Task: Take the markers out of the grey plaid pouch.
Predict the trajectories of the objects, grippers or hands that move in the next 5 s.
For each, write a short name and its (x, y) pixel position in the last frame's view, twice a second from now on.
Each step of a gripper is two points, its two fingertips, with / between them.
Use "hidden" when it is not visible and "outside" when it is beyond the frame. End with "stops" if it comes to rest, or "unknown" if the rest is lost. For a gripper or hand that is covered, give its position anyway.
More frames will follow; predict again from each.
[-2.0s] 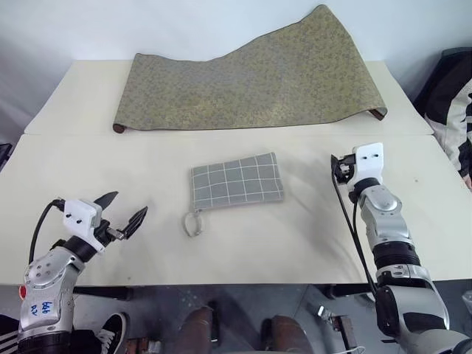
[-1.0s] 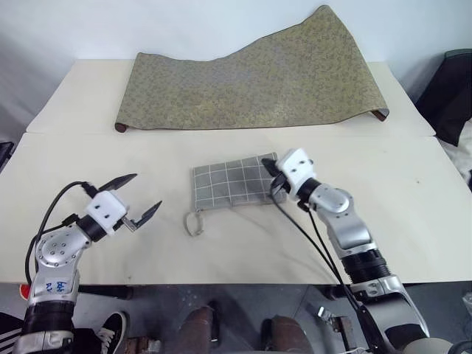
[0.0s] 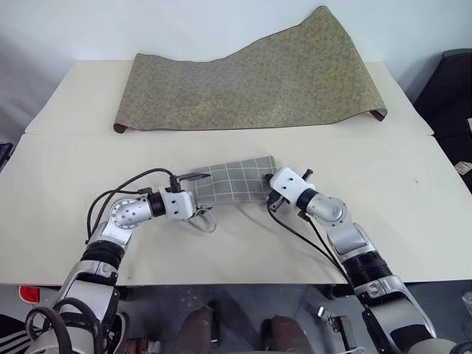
grey plaid pouch: (236, 181) (238, 174) (240, 167) (242, 168) (246, 172) (249, 176) (246, 178) (245, 179) (247, 174) (256, 151) (261, 162)
left gripper: (211, 175)/(212, 206) (215, 176)/(215, 195) (219, 178)/(218, 183) (224, 181)/(223, 186) (228, 186)/(227, 192) (232, 192)/(232, 198) (221, 190)/(220, 197) (220, 188)/(218, 196) (224, 181)/(223, 188) (227, 160)/(228, 164) (237, 173)/(237, 176)
right gripper: (264, 178)/(267, 174) (253, 191)/(262, 177) (243, 204)/(257, 179) (242, 212)/(253, 193) (248, 203)/(255, 192) (254, 194)/(258, 190) (281, 193)/(285, 187) (277, 191)/(284, 179) (251, 176)/(255, 167) (261, 150)/(262, 147) (260, 147)/(261, 143)

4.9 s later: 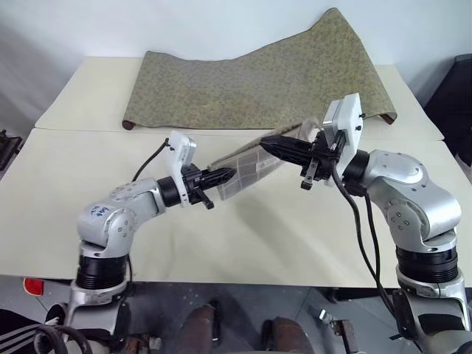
grey plaid pouch: (260, 158) (264, 179) (270, 192) (271, 192) (273, 190) (274, 187) (273, 184) (271, 182) (270, 184) (269, 184) (274, 183)
left gripper: (235, 170)/(236, 173) (242, 186)/(242, 188) (246, 192)/(246, 195) (246, 193)/(246, 195) (249, 193)/(249, 195) (252, 192)/(252, 194) (254, 191)/(254, 194) (251, 190)/(251, 192) (254, 193)/(254, 196) (253, 194)/(253, 197) (259, 190)/(259, 193)
right gripper: (260, 143)/(260, 139) (262, 162)/(263, 159) (268, 179)/(269, 176) (268, 179)/(268, 176) (269, 181)/(270, 177) (264, 188)/(265, 181) (260, 191)/(262, 180) (256, 190)/(259, 177) (247, 199)/(250, 185) (244, 198)/(247, 188) (260, 190)/(261, 183)

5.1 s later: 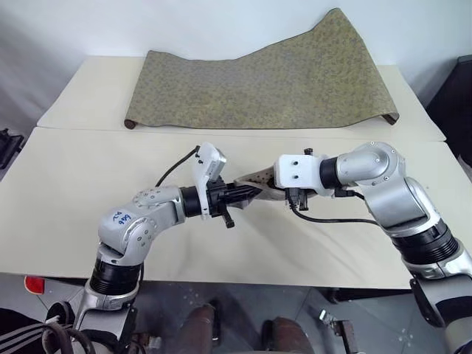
grey plaid pouch: (276, 183) (273, 181) (273, 181) (273, 180) (273, 178) (273, 178) (273, 178) (274, 179) (276, 180) (265, 182) (259, 182)
green highlighter: hidden (285, 178) (303, 182) (331, 189) (359, 195) (349, 199) stops
left gripper: (261, 189)/(261, 192) (250, 185)/(250, 187) (248, 186)/(248, 188) (247, 186)/(247, 189) (246, 187)/(246, 189) (246, 186)/(246, 188) (247, 186)/(247, 189) (249, 187)/(249, 190) (259, 192)/(259, 195) (251, 192)/(251, 195) (244, 192)/(244, 195)
right gripper: (264, 188)/(265, 182) (281, 183)/(282, 176) (298, 187)/(301, 178) (322, 197)/(327, 184) (347, 206)/(354, 190) (344, 208)/(358, 188) (316, 193)/(327, 179) (274, 179)/(276, 175) (251, 192)/(251, 187) (235, 196)/(238, 182) (227, 195)/(229, 184)

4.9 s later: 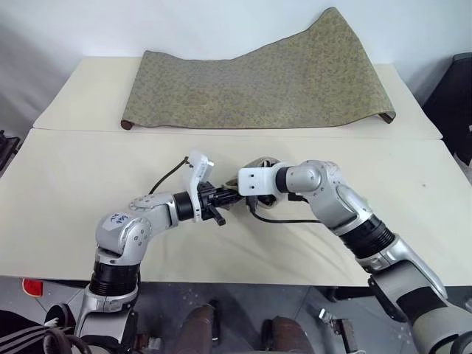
grey plaid pouch: (260, 182) (258, 181) (264, 177) (270, 178) (270, 173) (269, 169) (266, 173) (258, 184) (250, 188) (239, 180) (205, 171)
black marker with red cap: hidden hidden hidden (281, 184) (280, 178) (279, 173) (301, 165) (333, 160) (338, 170) (331, 180) (329, 181)
left gripper: (244, 192)/(244, 195) (243, 192)/(243, 195) (252, 192)/(252, 195) (250, 188)/(250, 191) (247, 184)/(247, 187) (243, 179)/(244, 182) (238, 183)/(238, 185) (229, 192)/(229, 194) (221, 194)/(221, 196) (213, 186)/(213, 189) (182, 179)/(183, 182)
right gripper: (227, 196)/(230, 184) (225, 190)/(226, 186) (247, 184)/(248, 180) (274, 186)/(275, 181) (279, 182)/(280, 175) (283, 178)/(284, 170) (309, 170)/(310, 163) (338, 164)/(340, 159) (341, 177)/(347, 167) (322, 167)/(340, 147) (290, 166)/(309, 140)

